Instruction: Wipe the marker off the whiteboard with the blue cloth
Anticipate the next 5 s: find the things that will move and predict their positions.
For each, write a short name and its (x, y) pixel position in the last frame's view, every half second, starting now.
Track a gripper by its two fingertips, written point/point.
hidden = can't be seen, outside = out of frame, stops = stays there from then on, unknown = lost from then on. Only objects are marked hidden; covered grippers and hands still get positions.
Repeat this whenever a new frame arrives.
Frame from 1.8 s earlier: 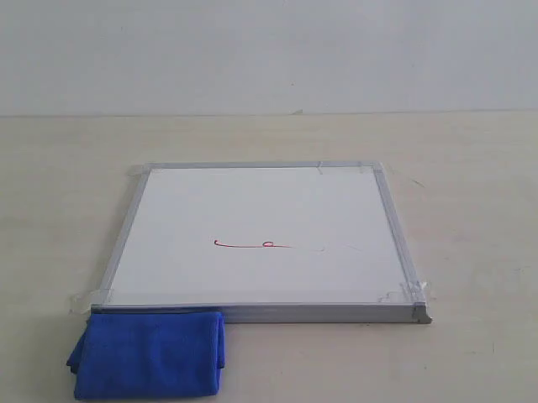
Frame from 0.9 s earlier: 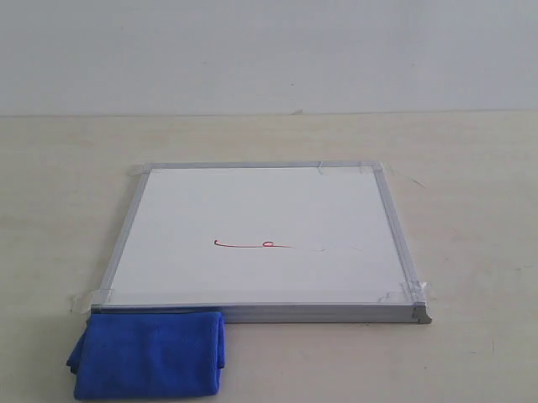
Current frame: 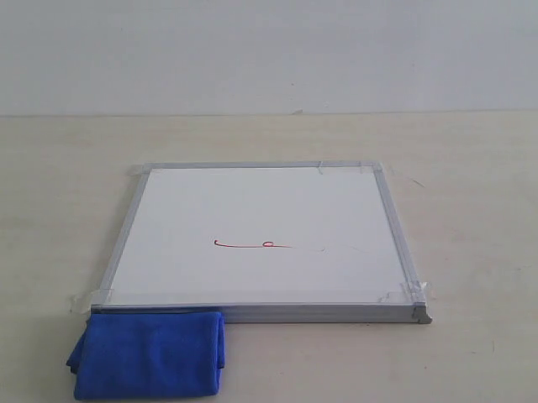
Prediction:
blue cloth: (148, 354) (148, 354) (148, 354) (148, 354) (148, 354) (148, 354) (148, 354) (148, 355) (146, 356) (143, 358) (146, 326)
robot's right gripper: outside outside outside outside (262, 110)/(284, 85) (100, 368)/(131, 285) (119, 389)/(146, 307) (137, 388)/(162, 311) (141, 394)/(165, 317) (149, 369)/(155, 350) (122, 335)/(128, 319)

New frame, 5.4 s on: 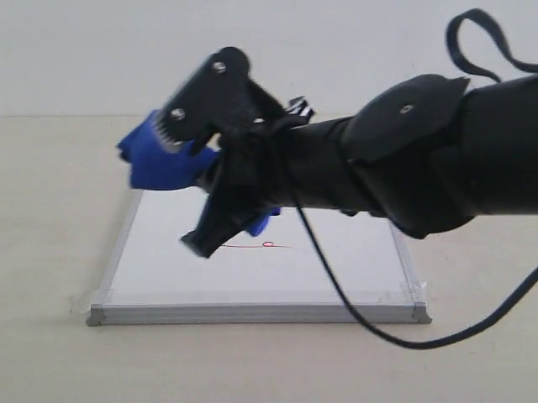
blue cloth: (198, 172) (340, 196) (292, 233) (271, 249) (290, 230) (270, 235) (240, 247) (226, 250) (261, 223) (235, 222) (229, 222)
robot's right gripper: (194, 178)/(204, 167) (335, 192)/(344, 185) (319, 235)/(328, 229) (243, 268)/(251, 262) (293, 228)/(302, 224) (218, 287)/(226, 279) (275, 224)/(284, 219) (230, 246)/(238, 240) (226, 255)/(233, 247) (232, 230)/(240, 224) (193, 252)/(201, 244)

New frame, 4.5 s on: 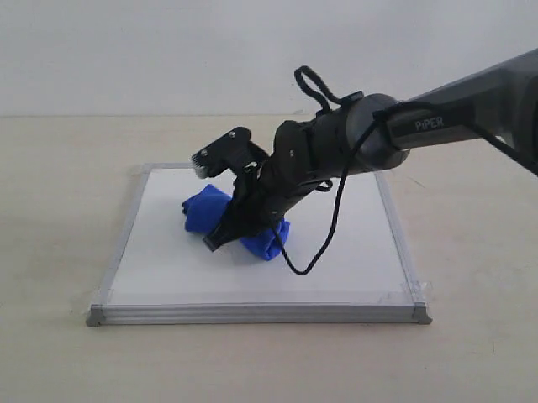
blue cloth: (235, 222) (229, 222) (223, 222) (248, 213) (194, 249) (209, 245) (383, 183) (447, 214) (446, 226) (439, 227) (434, 228)
robot's right gripper: (232, 230)/(240, 224) (193, 252)/(201, 244) (222, 230)/(229, 222) (221, 238)/(228, 230) (239, 231)/(246, 223) (195, 269)/(202, 261) (336, 166)/(346, 161) (446, 221)/(459, 222) (421, 231)/(433, 233) (400, 219)/(437, 221) (393, 218)/(458, 221)

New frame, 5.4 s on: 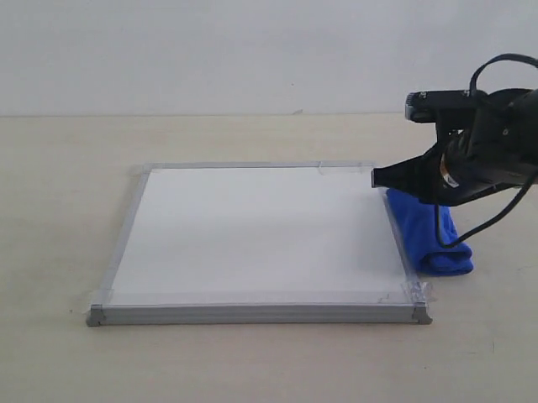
robot's right gripper: (420, 190)/(423, 190) (425, 224)/(425, 224) (451, 166)/(451, 166) (454, 217)/(454, 217) (472, 233)/(472, 233) outside outside outside outside outside outside

